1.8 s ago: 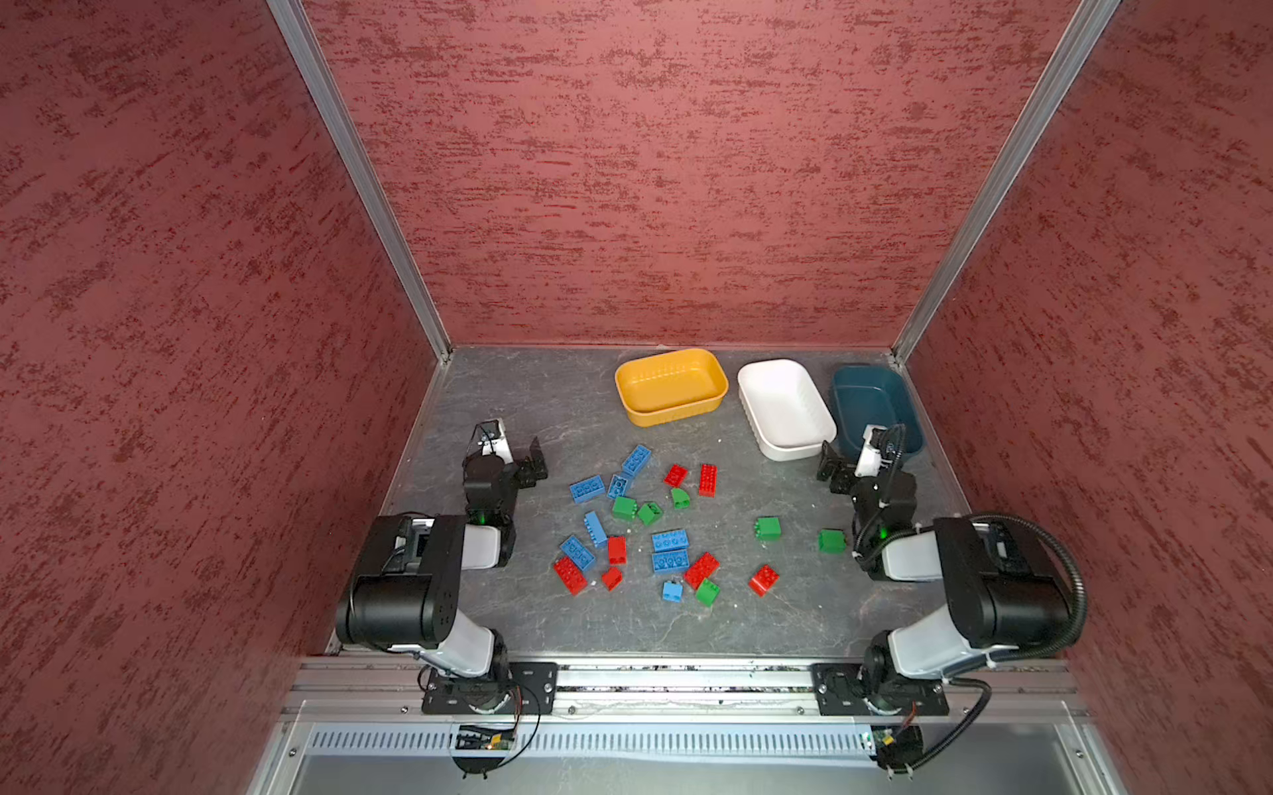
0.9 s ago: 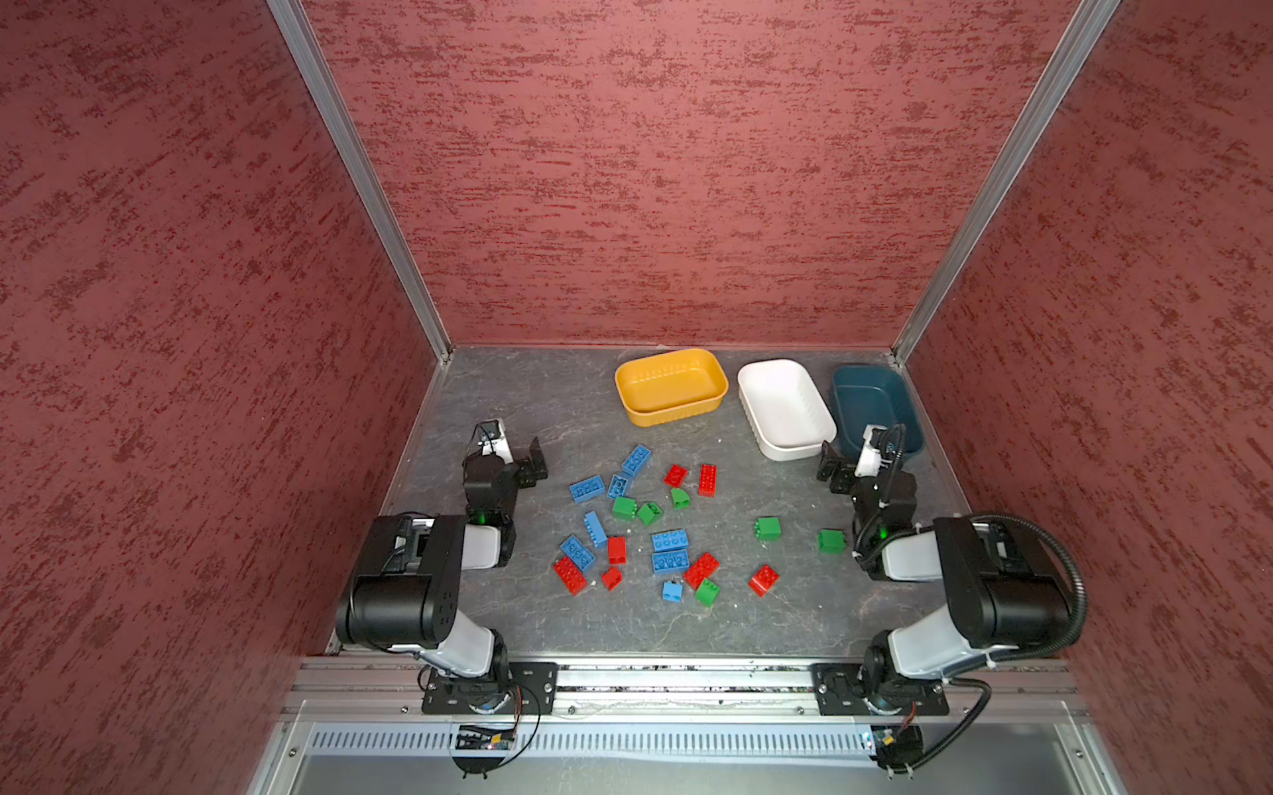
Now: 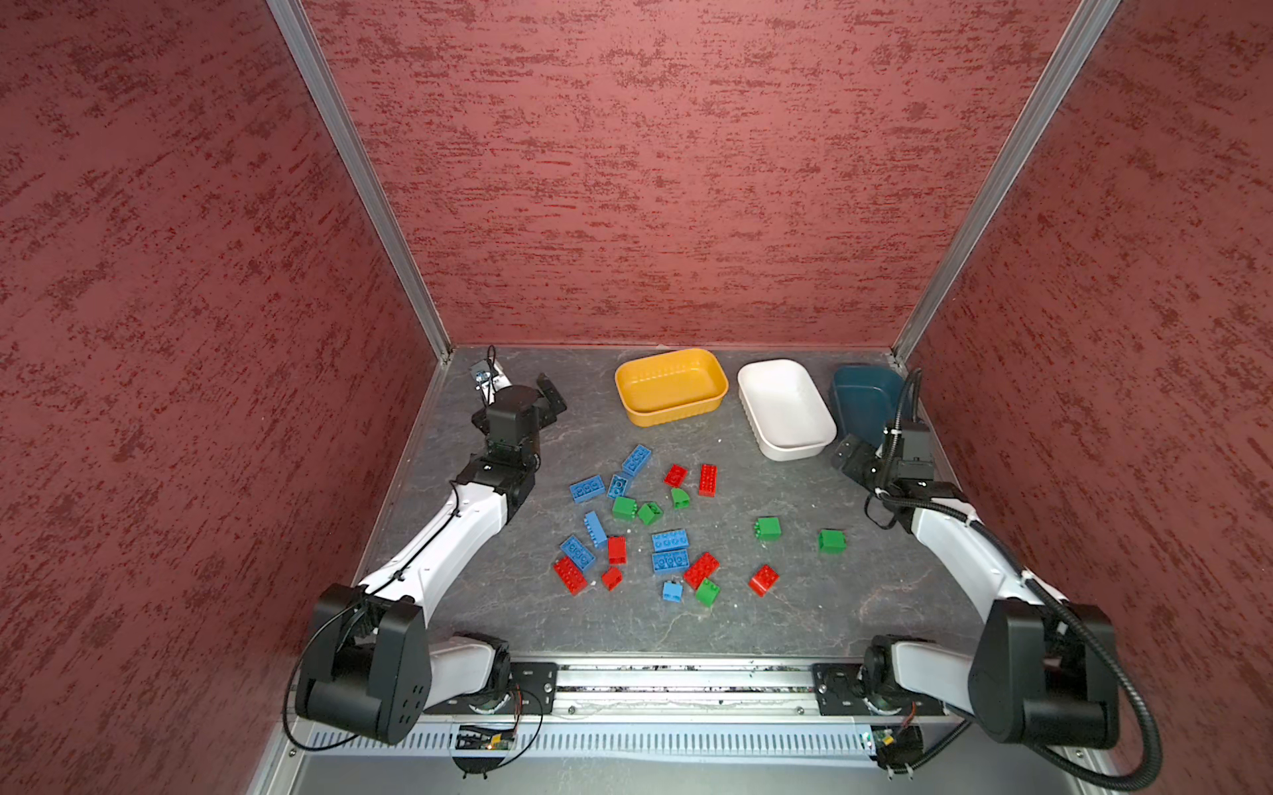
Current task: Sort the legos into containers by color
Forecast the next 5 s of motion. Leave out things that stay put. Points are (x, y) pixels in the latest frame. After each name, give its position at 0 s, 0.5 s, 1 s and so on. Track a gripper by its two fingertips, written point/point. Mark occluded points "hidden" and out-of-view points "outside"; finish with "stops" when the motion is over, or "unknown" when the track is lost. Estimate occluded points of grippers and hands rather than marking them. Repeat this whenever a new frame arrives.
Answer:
green brick: (831, 541) (831, 541) (831, 541) hidden hidden hidden hidden (688, 392) stops
robot's left gripper: (498, 400)/(543, 377) (507, 415)/(550, 390) (516, 416)/(558, 391) (524, 416)/(567, 393) (549, 409)/(592, 388) (571, 425)/(614, 407) (579, 459)/(624, 446) (606, 499)/(637, 496) (616, 508)/(637, 509) (621, 497)/(642, 497) (653, 413)/(673, 412)
robot's right gripper: (837, 448)/(878, 475) (822, 526)/(855, 552) (807, 535)/(837, 551) (811, 534)/(835, 541) (743, 453)/(762, 457) (682, 380)/(699, 382) (686, 382)/(723, 384) (742, 399)/(785, 408) stops

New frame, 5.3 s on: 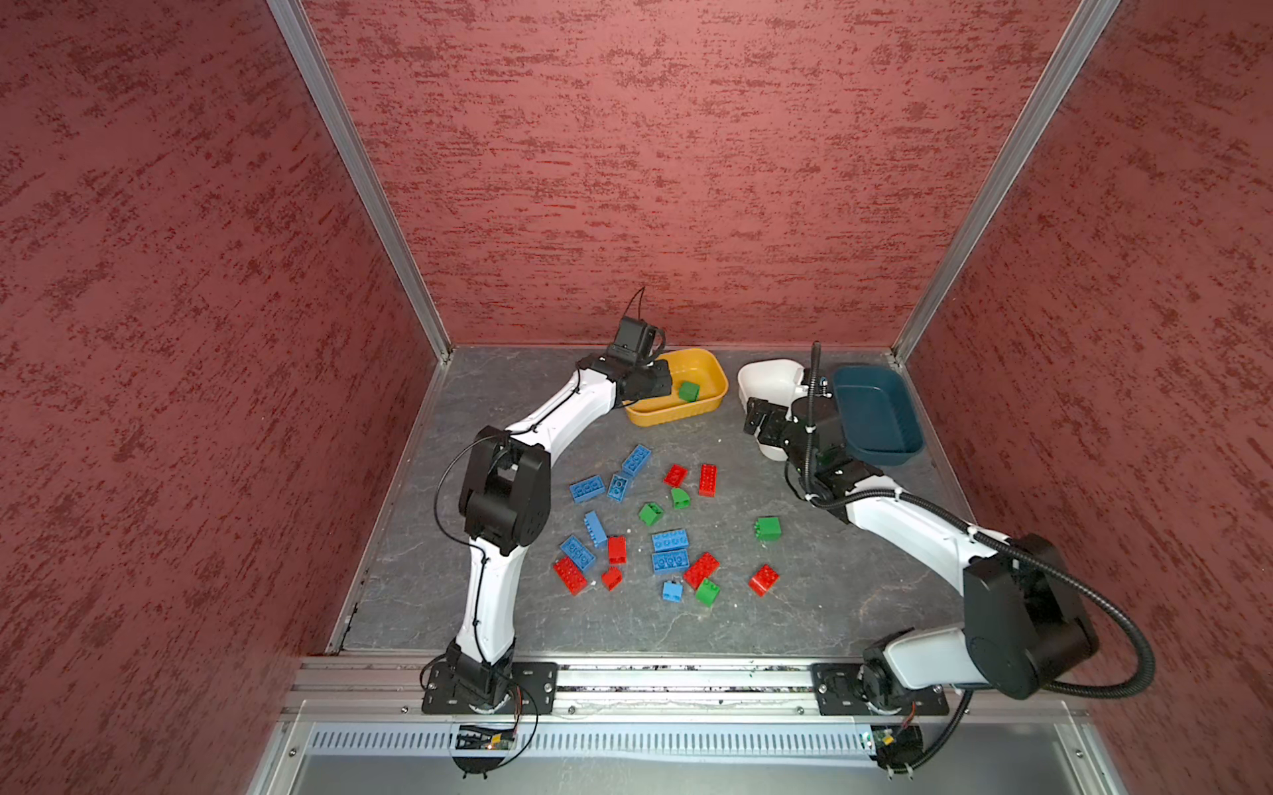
small red brick: (676, 475) (676, 475) (676, 475) (676, 475) (676, 475) (676, 475) (673, 473) (655, 463) stops
robot's left gripper: (652, 383)/(670, 381) (646, 353)/(666, 347) (641, 369)/(672, 360) (618, 362)/(659, 350) (597, 373)/(638, 359) (590, 379)/(631, 366) (587, 384)/(629, 371) (586, 397)/(628, 386) (584, 413)/(627, 403) stops
robot's right gripper: (750, 401)/(794, 411) (733, 412)/(775, 418) (719, 431)/(757, 435) (704, 467)/(732, 470) (701, 472)/(723, 473) (705, 473)/(718, 471) (720, 475)/(730, 473) (756, 434)/(763, 434) (696, 451)/(728, 446) (680, 474)/(720, 467) (687, 475)/(715, 469)

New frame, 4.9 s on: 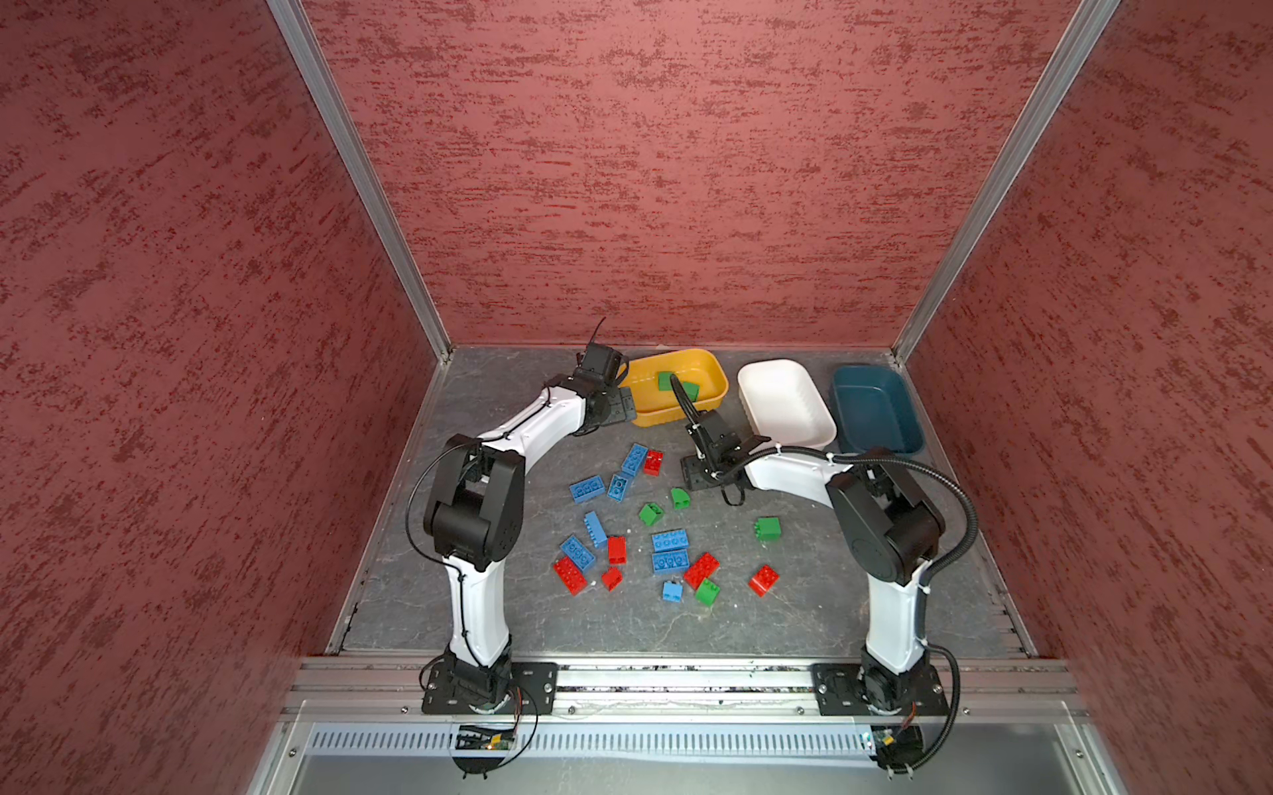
long blue brick: (633, 459) (633, 459) (633, 459) (633, 459) hidden hidden (704, 392) (716, 396) (732, 399) (840, 398) (879, 398)
robot's left gripper: (581, 419)/(624, 409) (583, 424)/(626, 416) (596, 435)/(641, 436) (611, 451)/(640, 457) (623, 465)/(638, 469) (633, 447)/(647, 451) (692, 405)/(705, 412) (707, 406)/(719, 414) (714, 409)/(727, 418) (669, 412)/(711, 428) (646, 469)/(692, 469)
robot's right gripper: (687, 475)/(715, 469) (700, 465)/(729, 459) (771, 411)/(799, 414) (762, 396)/(804, 403) (765, 399)/(808, 407) (755, 395)/(794, 404) (731, 402)/(754, 408) (723, 389)/(731, 395) (721, 395)/(726, 399) (838, 385)/(843, 391) (885, 381)/(892, 387)

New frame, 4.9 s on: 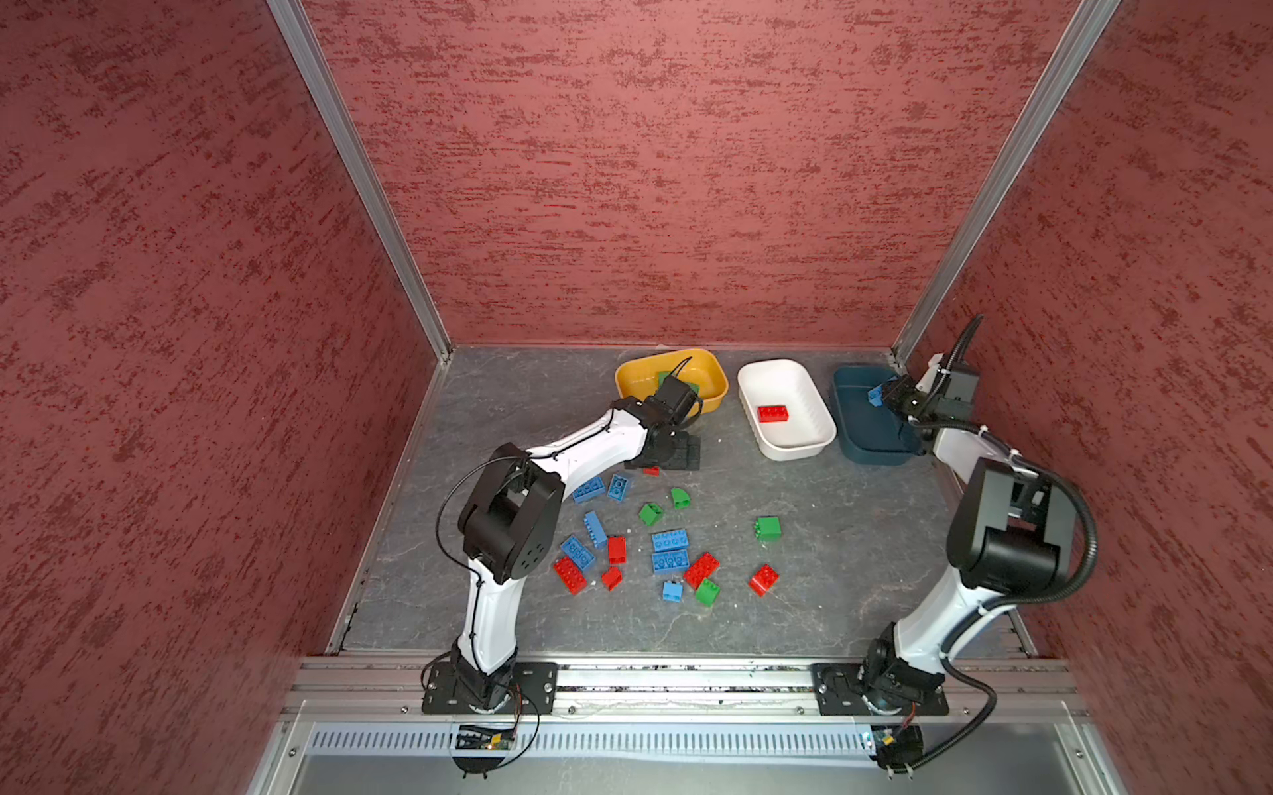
robot's left gripper: (647, 460)/(692, 461) (649, 487)/(695, 486) (659, 500)/(699, 501) (663, 504)/(695, 506) (674, 499)/(689, 500) (668, 480)/(682, 480) (676, 385)/(690, 384) (645, 370)/(658, 366) (635, 380)/(673, 369) (639, 379)/(680, 366) (631, 392)/(672, 379)
robot's right gripper: (886, 384)/(893, 391) (869, 379)/(885, 395) (844, 371)/(873, 399) (804, 381)/(835, 404) (791, 392)/(826, 411) (764, 420)/(803, 433) (767, 438)/(807, 451) (752, 486)/(795, 498) (748, 517)/(784, 523) (755, 532)/(780, 533) (748, 524)/(769, 524)

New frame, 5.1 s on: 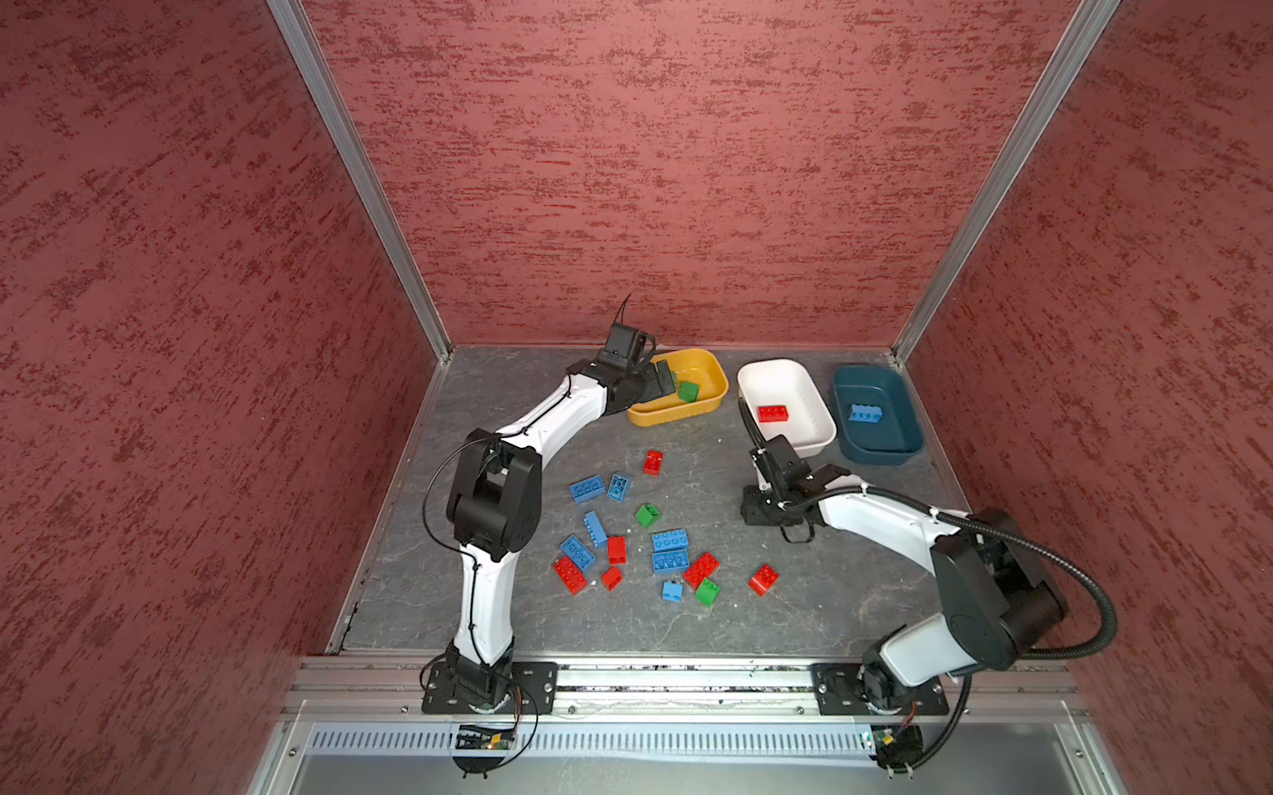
green brick: hidden (692, 407) (679, 401) (662, 393) (646, 385) (642, 384) (642, 384) (642, 384) hidden (642, 384) hidden
small green brick: (644, 515) (644, 515) (644, 515) (644, 515) (644, 515) (647, 516) (650, 517) hidden hidden hidden (631, 394)
robot's left gripper: (630, 395)/(670, 382) (623, 429)/(665, 414) (627, 489)/(673, 479) (627, 506)/(662, 501) (631, 513)/(659, 502) (635, 522)/(654, 513) (644, 518)/(659, 511) (651, 496)/(666, 490) (643, 395)/(657, 388) (633, 370)/(647, 365) (624, 377)/(658, 368)
robot's right gripper: (742, 513)/(762, 513) (697, 417)/(714, 419) (681, 375)/(697, 377) (671, 371)/(707, 371) (699, 391)/(738, 392) (706, 394)/(746, 396) (709, 395)/(749, 398) (711, 398)/(751, 402) (717, 401)/(758, 405) (728, 430)/(771, 433) (728, 475)/(771, 481)

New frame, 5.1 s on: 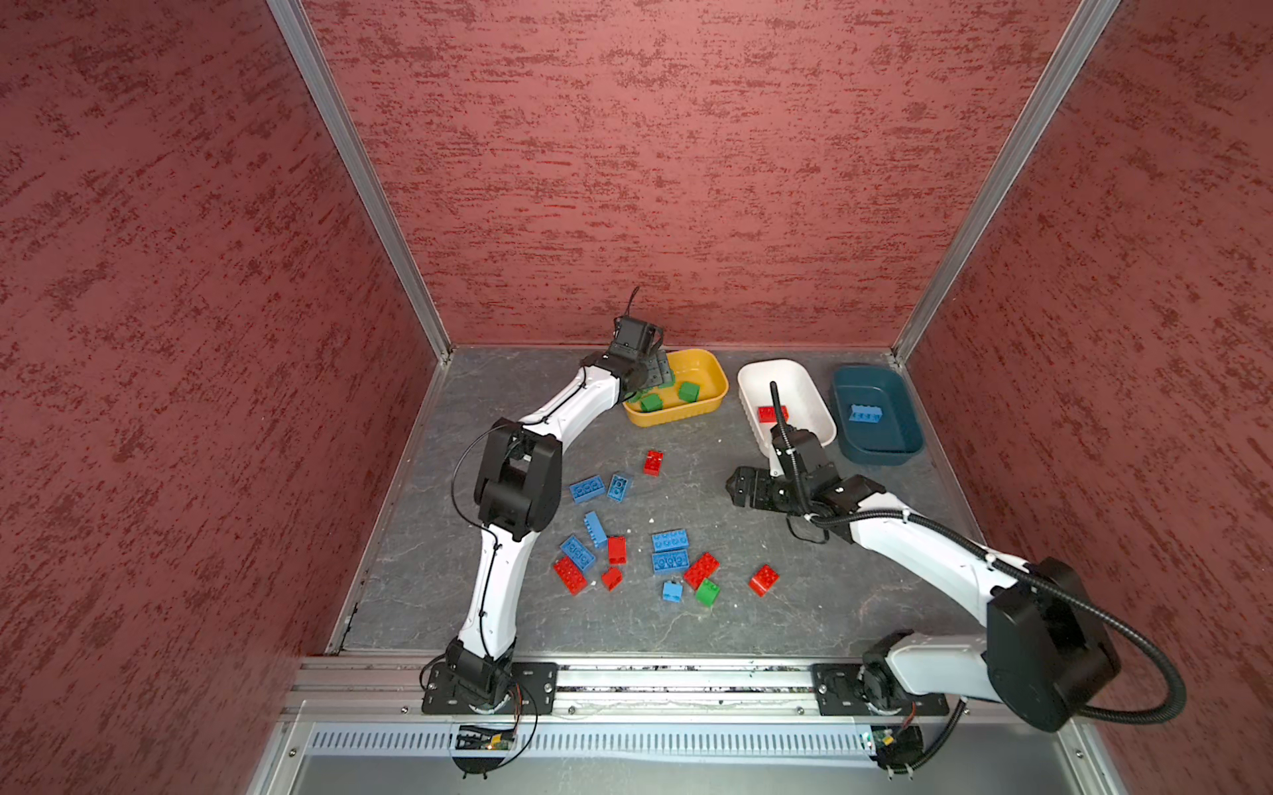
small green brick: (708, 590) (708, 590) hidden hidden hidden hidden hidden hidden (669, 391) (670, 396) hidden
robot's left gripper: (625, 377)/(663, 367) (612, 387)/(655, 377) (593, 408)/(636, 395) (587, 407)/(631, 393) (586, 404)/(631, 390) (584, 410)/(629, 396) (552, 443)/(598, 426) (545, 459)/(592, 442) (562, 457)/(608, 443) (595, 444)/(642, 439) (624, 454)/(663, 458)
robot's right gripper: (726, 486)/(768, 492) (706, 553)/(737, 553) (692, 602)/(717, 590) (705, 597)/(722, 586) (726, 558)/(740, 553) (715, 462)/(728, 461) (699, 380)/(711, 380) (681, 363)/(708, 364) (694, 381)/(729, 382) (726, 413)/(768, 417) (743, 403)/(786, 413)

